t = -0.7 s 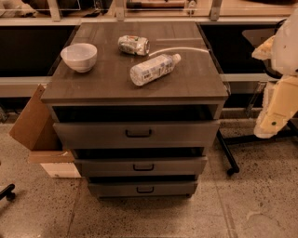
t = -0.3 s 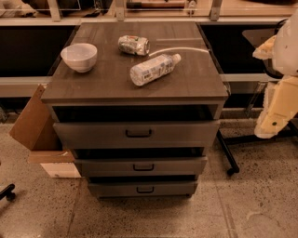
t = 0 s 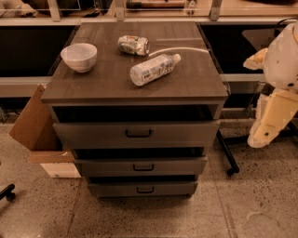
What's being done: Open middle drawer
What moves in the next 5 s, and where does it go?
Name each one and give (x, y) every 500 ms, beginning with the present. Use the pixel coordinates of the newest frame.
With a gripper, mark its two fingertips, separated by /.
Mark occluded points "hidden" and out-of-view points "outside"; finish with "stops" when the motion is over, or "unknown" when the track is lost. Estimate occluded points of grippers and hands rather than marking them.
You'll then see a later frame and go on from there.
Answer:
robot gripper: (244, 65)/(254, 145) (234, 77)/(245, 156) (220, 92)/(234, 168) (206, 110)/(224, 181) (195, 132)/(214, 198) (188, 148)/(207, 211) (187, 153)/(207, 213) (186, 157)/(207, 215) (184, 161)/(205, 215) (182, 163)/(202, 214) (179, 160)/(197, 207)

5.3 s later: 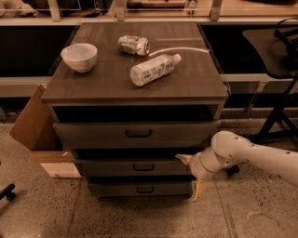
gray drawer with black handle: (141, 165) (141, 165) (141, 165) (141, 165) (141, 168) (141, 176) (140, 183) (140, 184) stops
robot gripper: (176, 156)/(192, 200) (175, 153)/(190, 196) (173, 151)/(186, 194) (171, 154)/(181, 190) (170, 161)/(175, 185) (173, 179)/(175, 189) (175, 193)/(177, 202) (172, 199)/(173, 206) (169, 205)/(170, 210) stops

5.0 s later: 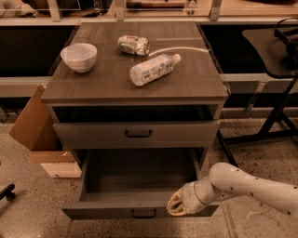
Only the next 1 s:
robot gripper: (168, 206)/(169, 211) (164, 189)/(178, 227) (164, 177)/(189, 232)

